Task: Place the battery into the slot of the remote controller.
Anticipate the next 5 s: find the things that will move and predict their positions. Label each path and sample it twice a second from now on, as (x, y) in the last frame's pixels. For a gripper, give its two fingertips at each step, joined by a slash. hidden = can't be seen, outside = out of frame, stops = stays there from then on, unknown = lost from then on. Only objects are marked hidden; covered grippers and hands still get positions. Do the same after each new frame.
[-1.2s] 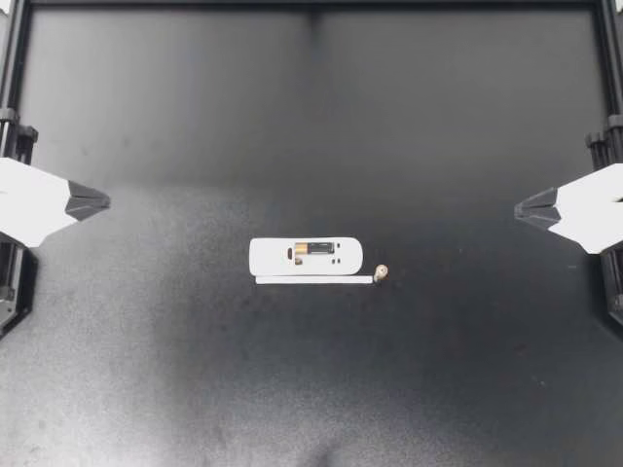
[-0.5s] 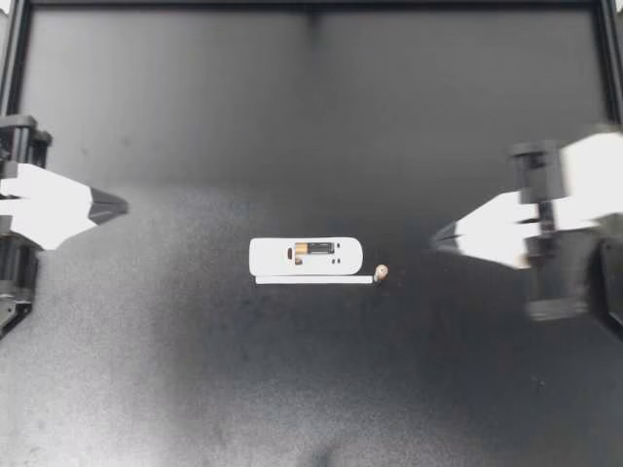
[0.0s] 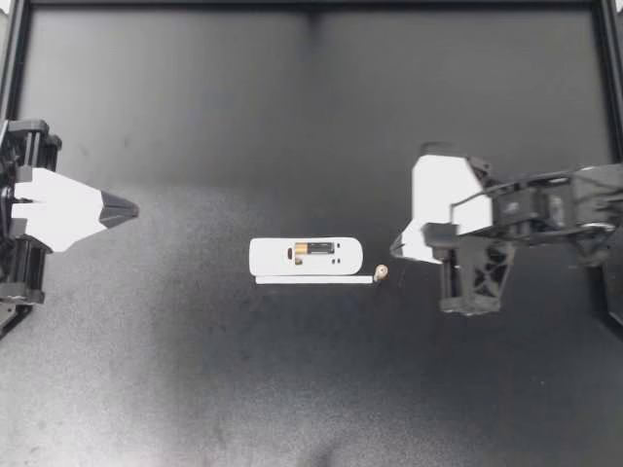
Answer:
black and copper battery: (380, 273) (380, 273) (380, 273) (380, 273) (380, 273) (374, 270) (349, 257) (336, 246) (331, 251) (326, 254) (324, 256)
left gripper: (138, 207)/(137, 215) (138, 207)/(137, 215) (139, 208)/(138, 215) (139, 208)/(138, 216) (140, 209)/(139, 217) (155, 210)/(154, 218) (216, 221)/(215, 227) (257, 231)/(256, 236) (267, 241)/(266, 247) (271, 251)/(270, 256) (271, 253)/(270, 258)
right gripper: (390, 248)/(391, 255) (373, 263)/(376, 277) (373, 262)/(376, 280) (373, 261)/(376, 283) (373, 264)/(375, 282) (369, 264)/(371, 276) (349, 246)/(351, 263) (337, 235)/(338, 252) (331, 241)/(334, 258) (326, 244)/(329, 261) (324, 246)/(326, 262)

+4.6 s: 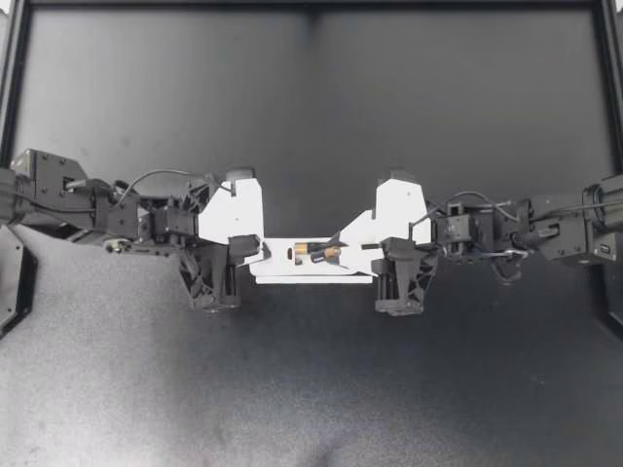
right gripper: (325, 244)/(328, 262) (323, 246)/(326, 263) (319, 248)/(321, 265) (320, 245)/(322, 265) (321, 242)/(324, 265) (329, 243)/(332, 262) (342, 247)/(345, 256) (347, 250)/(349, 254) (340, 251)/(342, 255) (334, 252)/(336, 256) (336, 255)/(338, 258)

